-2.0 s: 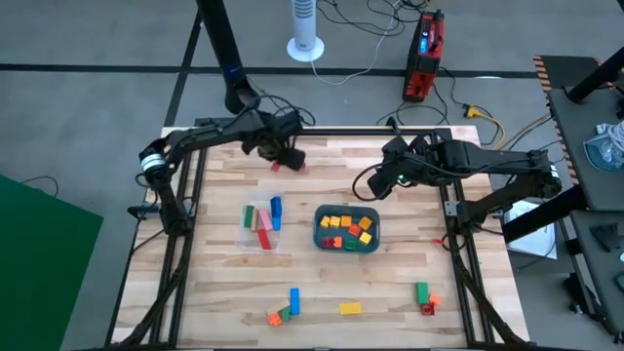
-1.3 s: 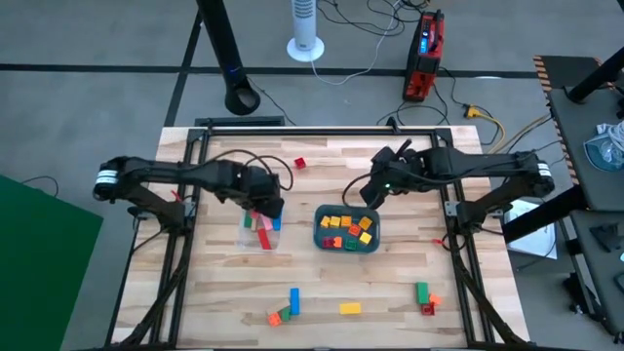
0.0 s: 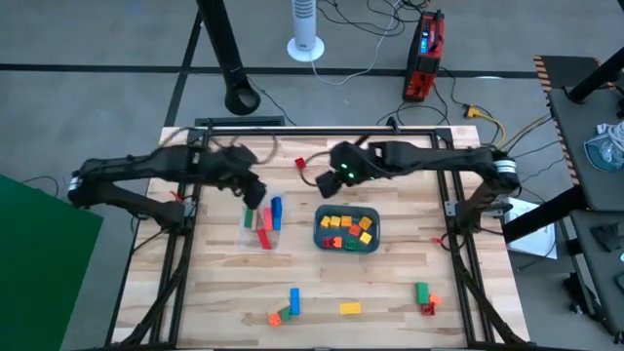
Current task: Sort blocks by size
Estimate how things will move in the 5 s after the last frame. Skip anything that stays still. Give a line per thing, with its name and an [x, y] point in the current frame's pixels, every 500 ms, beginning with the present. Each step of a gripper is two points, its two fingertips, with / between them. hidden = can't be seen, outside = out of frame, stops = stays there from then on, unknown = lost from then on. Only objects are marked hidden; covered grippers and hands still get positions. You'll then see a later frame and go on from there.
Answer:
small red cube: [300, 163] hidden [300, 163] hidden hidden hidden hidden hidden [340, 228] [346, 232] [346, 232]
left gripper: [257, 185]/[255, 200] [239, 161]/[245, 171] [226, 159]/[231, 170] [227, 160]/[232, 171] [231, 160]/[236, 171] [233, 160]/[237, 171] [234, 161]/[239, 172] [237, 163]/[243, 173] [252, 172]/[255, 178] [260, 211]/[265, 218] [257, 255]/[266, 261]
right gripper: [327, 177]/[333, 189] [297, 153]/[303, 166] [295, 155]/[300, 170] [297, 158]/[301, 172] [298, 160]/[301, 170] [298, 157]/[302, 167] [298, 155]/[302, 165] [336, 211]/[338, 220] [341, 223]/[342, 234] [355, 222]/[355, 238] [361, 225]/[361, 241]

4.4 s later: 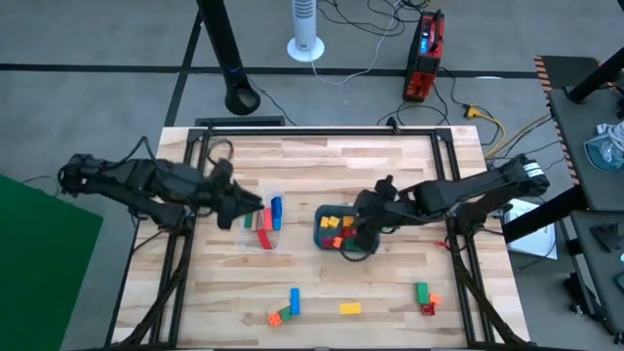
blue long block: [294, 301] [294, 301] [294, 301] hidden hidden hidden hidden hidden hidden [250, 223] [251, 233]
left gripper: [261, 199]/[264, 207] [258, 243]/[266, 249] [261, 277]/[273, 282] [276, 289]/[292, 293] [284, 297]/[302, 300] [285, 300]/[303, 303] [286, 301]/[299, 303] [286, 301]/[296, 303] [263, 264]/[273, 269] [250, 222]/[258, 229] [257, 201]/[265, 210]
right gripper: [353, 221]/[354, 237] [359, 224]/[359, 240] [363, 226]/[362, 243] [361, 225]/[360, 242] [360, 225]/[359, 242] [360, 225]/[359, 242] [360, 225]/[359, 242] [359, 224]/[358, 241] [357, 222]/[356, 239] [359, 224]/[358, 241] [384, 251]/[392, 261]

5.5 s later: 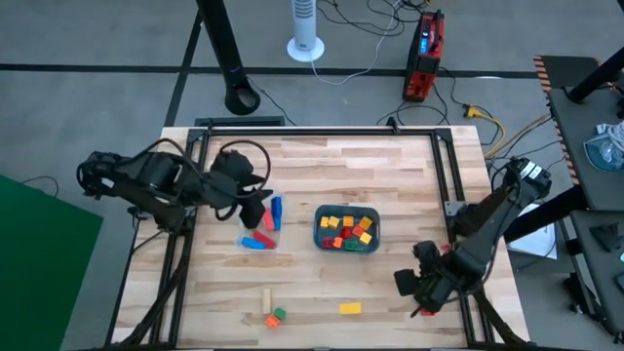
green long block: hidden hidden hidden hidden [341, 245] [291, 220] [260, 217] [260, 233] stops
left gripper: [265, 179]/[273, 192] [264, 177]/[273, 190] [263, 175]/[272, 187] [263, 173]/[272, 185] [264, 168]/[273, 180] [254, 165]/[261, 179] [246, 163]/[253, 178] [246, 177]/[251, 192] [248, 218]/[255, 229] [245, 269]/[261, 274] [251, 294]/[270, 294]
right gripper: [412, 281]/[431, 284] [413, 286]/[431, 289] [413, 292]/[431, 293] [414, 292]/[426, 293] [342, 241]/[345, 253] [289, 218]/[296, 226] [257, 207]/[268, 214] [285, 212]/[294, 223] [331, 219]/[332, 234] [351, 234]/[349, 250] [356, 240]/[354, 257]

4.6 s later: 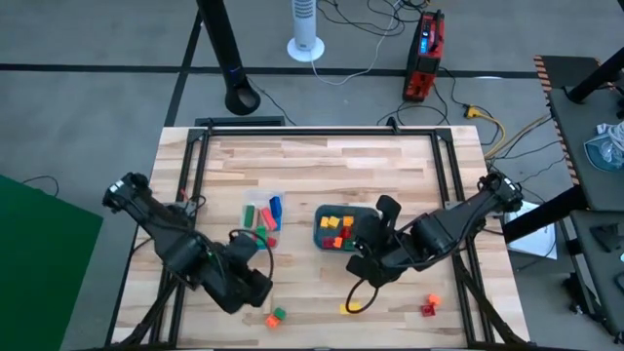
natural wood long block: [267, 300] hidden hidden hidden hidden hidden hidden hidden [246, 217] stops
left gripper: [245, 280]/[262, 283] [253, 297]/[272, 297] [257, 301]/[276, 301] [258, 303]/[275, 302] [261, 306]/[273, 305] [257, 294]/[267, 295] [240, 246]/[250, 249] [240, 223]/[254, 226] [246, 203]/[257, 208] [258, 188]/[260, 197] [271, 174]/[264, 187]
right gripper: [355, 237]/[353, 253] [356, 241]/[354, 258] [357, 243]/[355, 259] [357, 243]/[355, 259] [357, 243]/[355, 259] [355, 243]/[354, 259] [354, 243]/[352, 259] [353, 243]/[351, 260] [352, 251]/[351, 269] [351, 272]/[352, 290] [351, 293]/[352, 312]

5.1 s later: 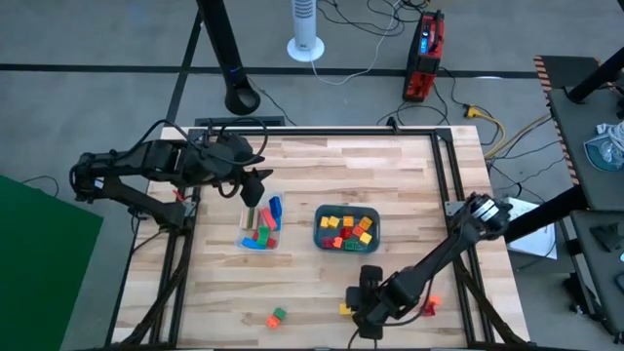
yellow long block: [350, 308] [350, 308] hidden [336, 283] [301, 255] [293, 243] [292, 239] [282, 229] [253, 203] [250, 213] [250, 212]
left gripper: [273, 171]/[264, 185] [274, 171]/[264, 185] [277, 177]/[269, 192] [277, 198]/[272, 217] [284, 230]/[280, 251] [289, 235]/[284, 251] [292, 237]/[287, 247] [281, 226]/[279, 232] [252, 198]/[248, 207] [252, 212]/[246, 225] [251, 242]/[251, 253]
right gripper: [351, 297]/[352, 316] [348, 301]/[348, 315] [347, 299]/[347, 309] [338, 277]/[337, 290] [305, 249]/[304, 263] [297, 238]/[296, 252] [295, 233]/[294, 247] [292, 227]/[293, 239] [293, 213]/[290, 225] [309, 229]/[306, 241] [372, 281]/[373, 295]

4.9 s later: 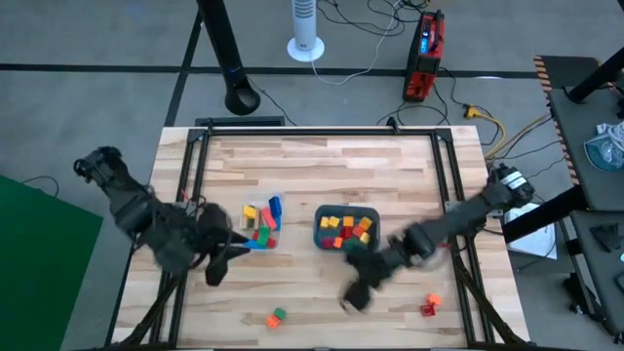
small red cube: [346, 232] [346, 232] [346, 232] [346, 232] [346, 232] [343, 231] [338, 230] [332, 229] [328, 230] [323, 230] [321, 230]
small dark red block: [427, 310] hidden hidden hidden [372, 285] [370, 267] [366, 238] [362, 210] [346, 219] [331, 228] [322, 234]
left gripper: [250, 239]/[250, 251] [255, 250]/[257, 262] [256, 249]/[259, 262] [256, 248]/[259, 260] [256, 247]/[259, 259] [257, 244]/[260, 256] [257, 241]/[260, 253] [257, 237]/[260, 250] [274, 234]/[277, 251] [290, 231]/[293, 253] [299, 229]/[303, 254]
right gripper: [355, 271]/[354, 286] [422, 310]/[429, 323] [418, 301]/[425, 315] [399, 292]/[403, 305] [379, 283]/[382, 295] [369, 263]/[370, 275] [364, 235]/[364, 247] [359, 208]/[358, 219] [346, 214]/[343, 230] [334, 221]/[329, 240] [327, 225]/[320, 246]

